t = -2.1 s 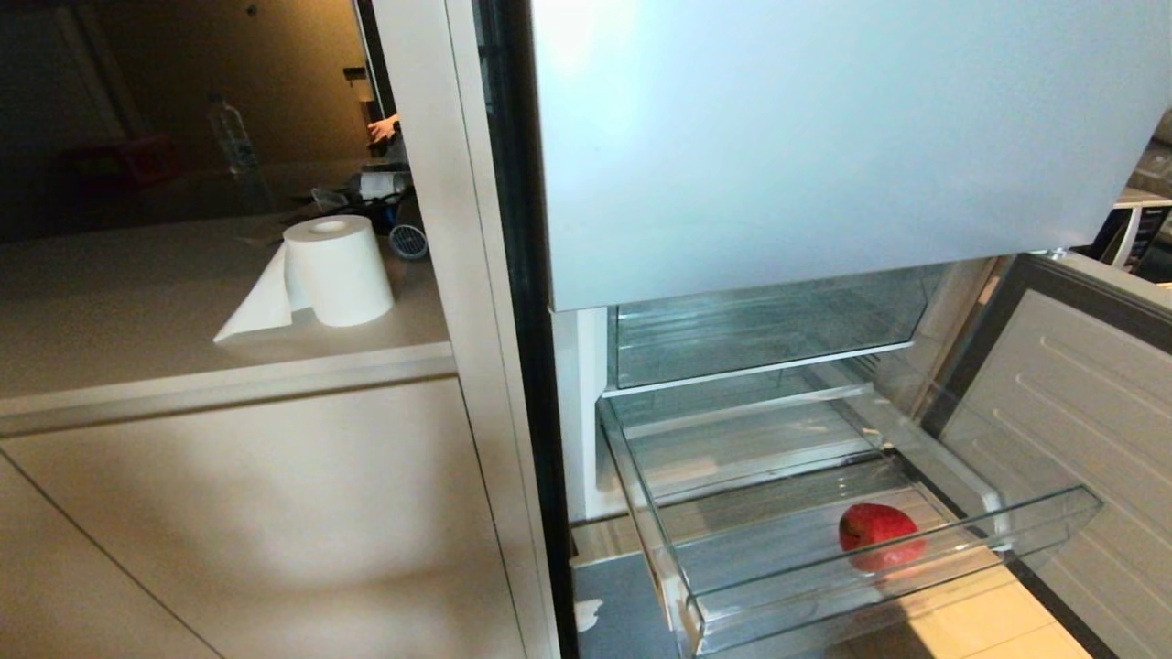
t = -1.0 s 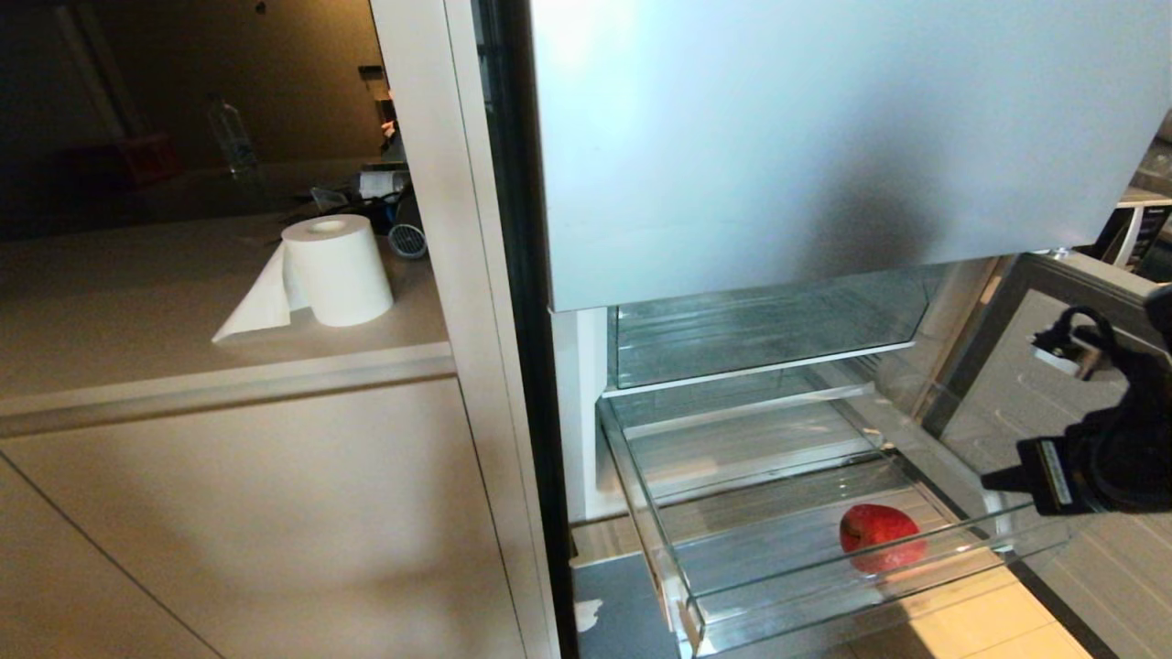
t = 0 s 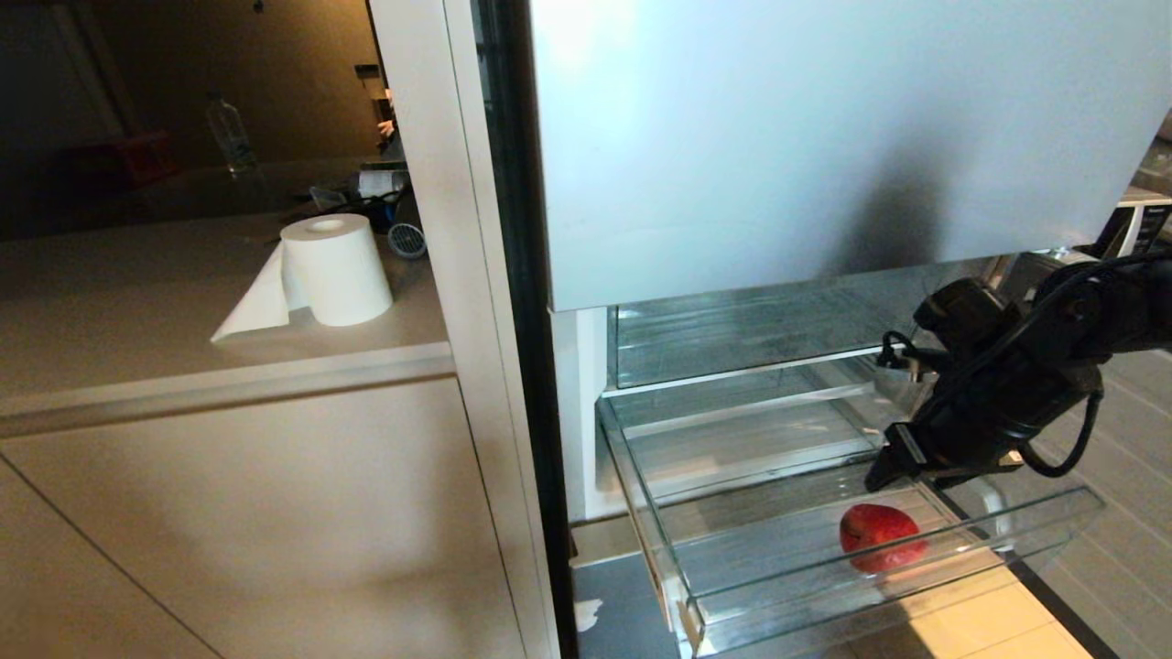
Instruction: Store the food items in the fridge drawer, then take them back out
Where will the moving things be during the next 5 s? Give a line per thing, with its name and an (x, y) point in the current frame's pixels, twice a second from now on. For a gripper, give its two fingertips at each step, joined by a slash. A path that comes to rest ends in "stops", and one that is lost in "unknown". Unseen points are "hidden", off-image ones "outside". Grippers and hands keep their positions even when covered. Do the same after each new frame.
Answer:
red apple: (881, 538) (881, 538) (883, 538) (885, 538) (876, 517) (862, 456) (919, 417) (1086, 449) hidden (1150, 655) hidden
robot's right gripper: (859, 479)/(924, 477) (844, 502)/(918, 499) (834, 521)/(911, 518) (847, 527)/(896, 525) (838, 510)/(886, 508) (814, 436)/(864, 431) (861, 389)/(914, 386) (1057, 426)/(1118, 420) outside outside outside

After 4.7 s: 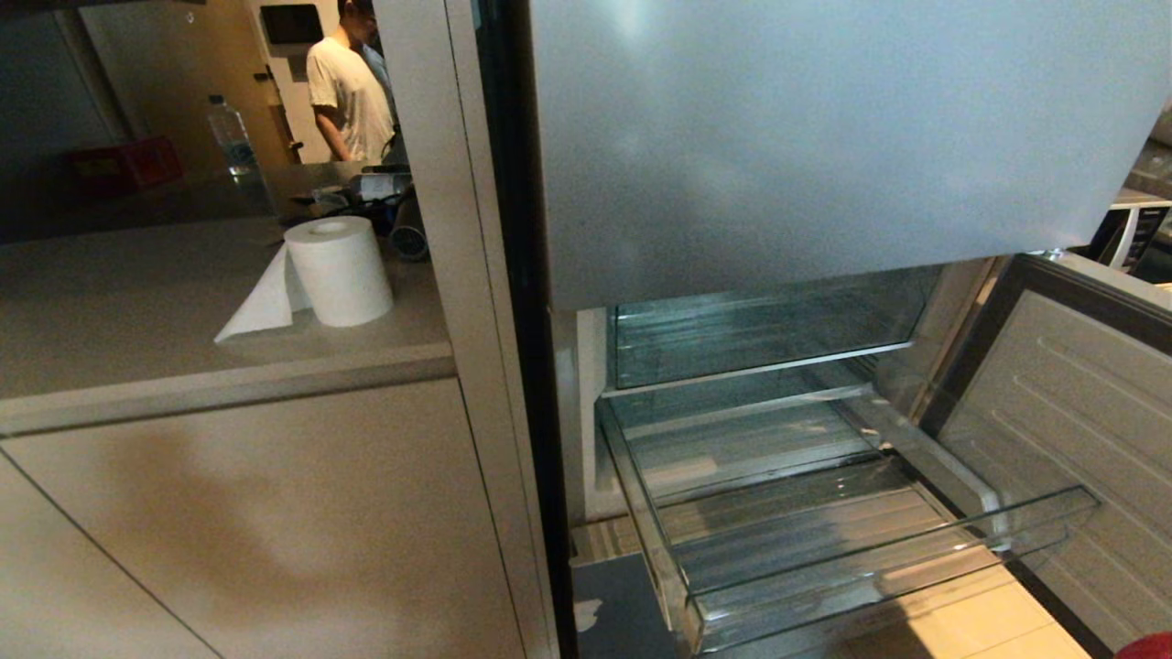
clear plastic fridge drawer: (806, 502) (806, 502) (791, 498) (647, 480) (575, 485) (546, 487) stops

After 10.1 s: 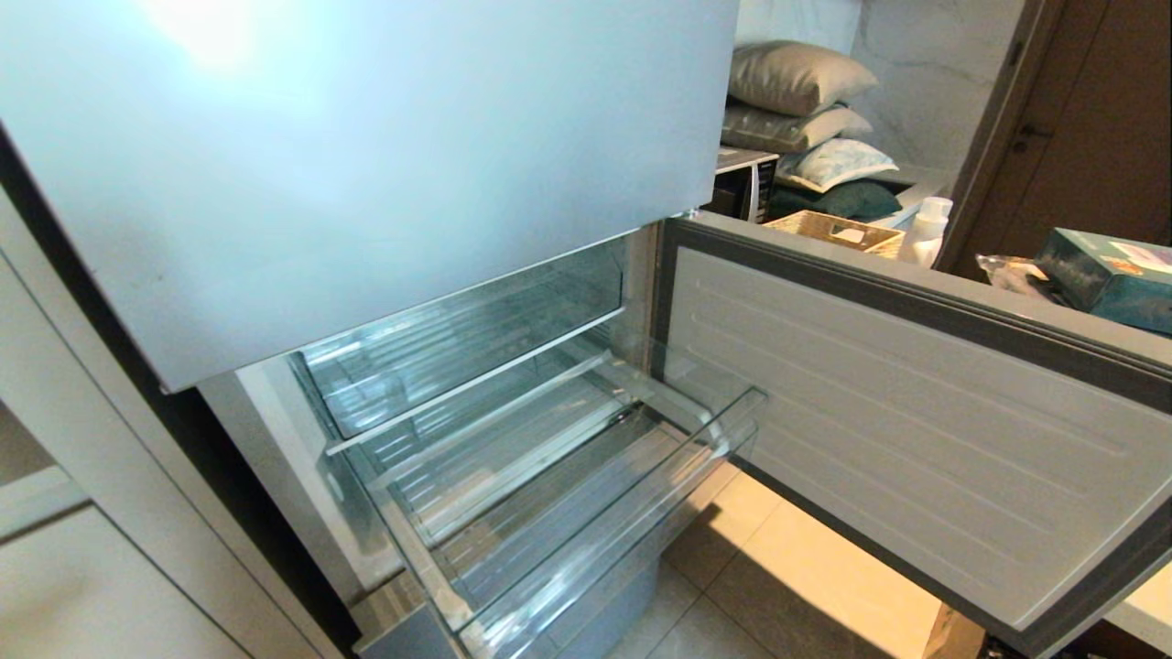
clear plastic fridge drawer: (546, 487) (546, 487) (546, 487) (546, 487) (546, 487) (547, 478) (552, 451) (556, 425) (662, 436) (775, 451) (888, 465)

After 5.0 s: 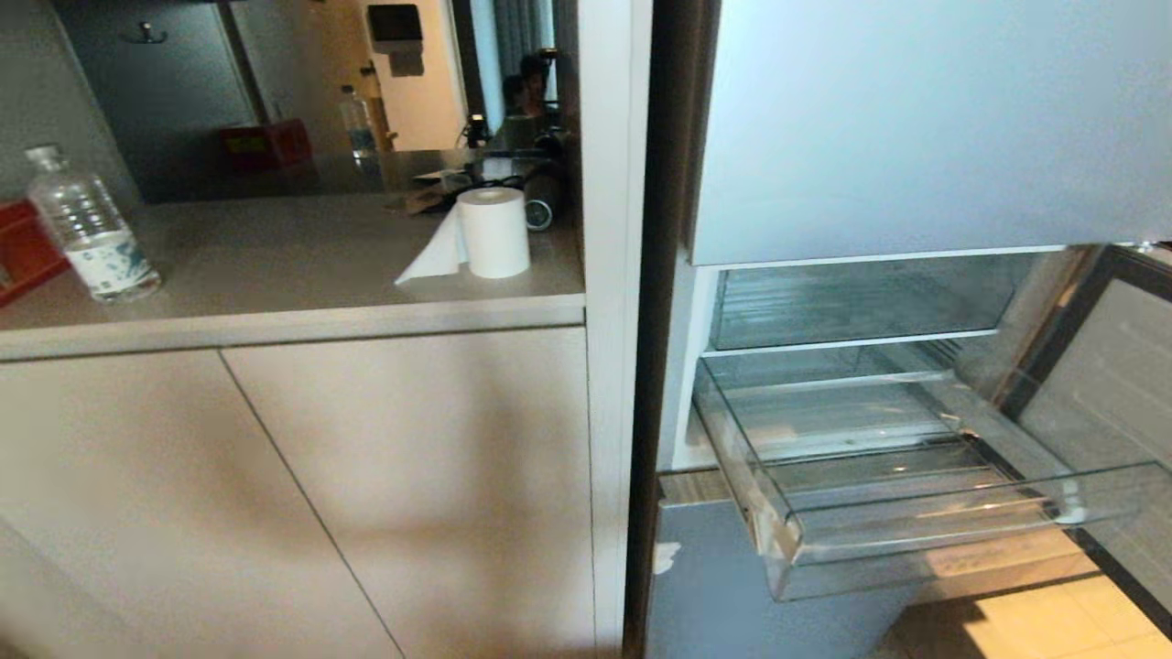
clear plastic fridge drawer: (888, 465) (930, 472) (930, 472) (930, 472) (930, 472) (924, 462) (907, 431) (889, 399) (879, 381) stops
robot's right gripper: outside outside outside (1170, 643)/outside (993, 588)/(995, 588) (903, 538)/(905, 538) (833, 453)/(835, 454) (844, 473)/(845, 474) (935, 484)/(936, 484) outside outside

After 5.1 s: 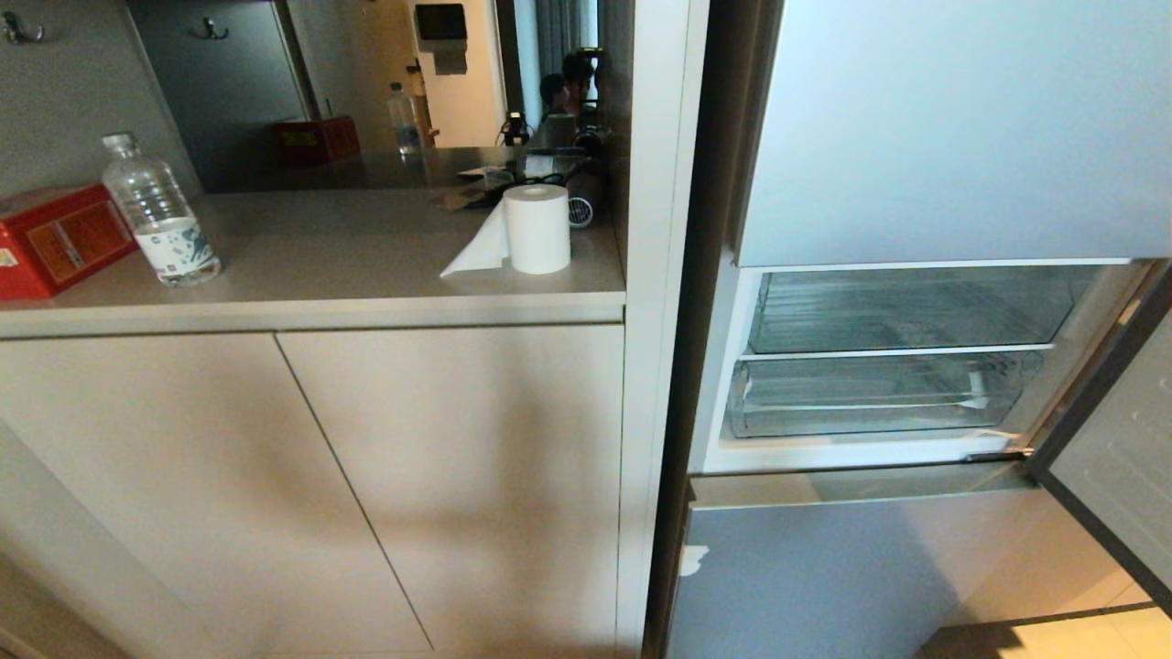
clear plastic fridge drawer: (879, 381) (858, 378) (836, 375) (734, 370) (578, 364) (463, 366) stops
robot's right gripper: outside outside outside outside outside outside outside outside outside (1156, 353)/(1156, 355) (1105, 356)/(1105, 357)

